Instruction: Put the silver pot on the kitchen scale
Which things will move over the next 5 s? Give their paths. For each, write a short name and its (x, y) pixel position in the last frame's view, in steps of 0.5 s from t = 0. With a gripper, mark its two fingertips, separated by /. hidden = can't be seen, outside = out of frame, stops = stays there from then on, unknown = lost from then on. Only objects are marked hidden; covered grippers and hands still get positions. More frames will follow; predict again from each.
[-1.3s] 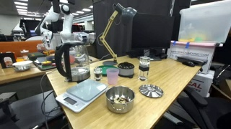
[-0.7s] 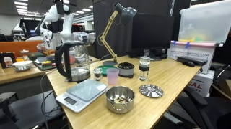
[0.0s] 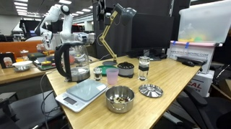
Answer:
silver pot: (120, 99) (120, 99) (120, 99) (120, 99) (120, 99) (120, 99) (120, 99) (120, 99) (120, 99) (122, 99) (125, 98)
black robot gripper: (107, 25)/(101, 23) (107, 34)/(103, 31) (107, 43)/(106, 39) (106, 51)/(107, 47) (104, 58)/(106, 54) (104, 66)/(108, 62) (111, 77)/(114, 71) (118, 87)/(120, 80) (121, 92)/(122, 84) (122, 94)/(124, 88) (122, 92)/(123, 90)

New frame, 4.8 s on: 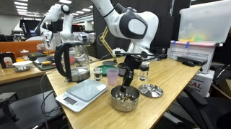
silver pot: (125, 98) (126, 98) (131, 92) (124, 87) (103, 84) (88, 82) (83, 81) (83, 85) stops
black robot gripper: (122, 92)/(123, 90) (123, 92)/(124, 90) (127, 87)/(128, 85) (121, 82)/(122, 80) (101, 79)/(102, 77) (85, 78)/(86, 76) (79, 78)/(81, 76) (81, 81)/(81, 75) (88, 76)/(85, 71) (95, 66)/(94, 62) (94, 65)/(94, 60)

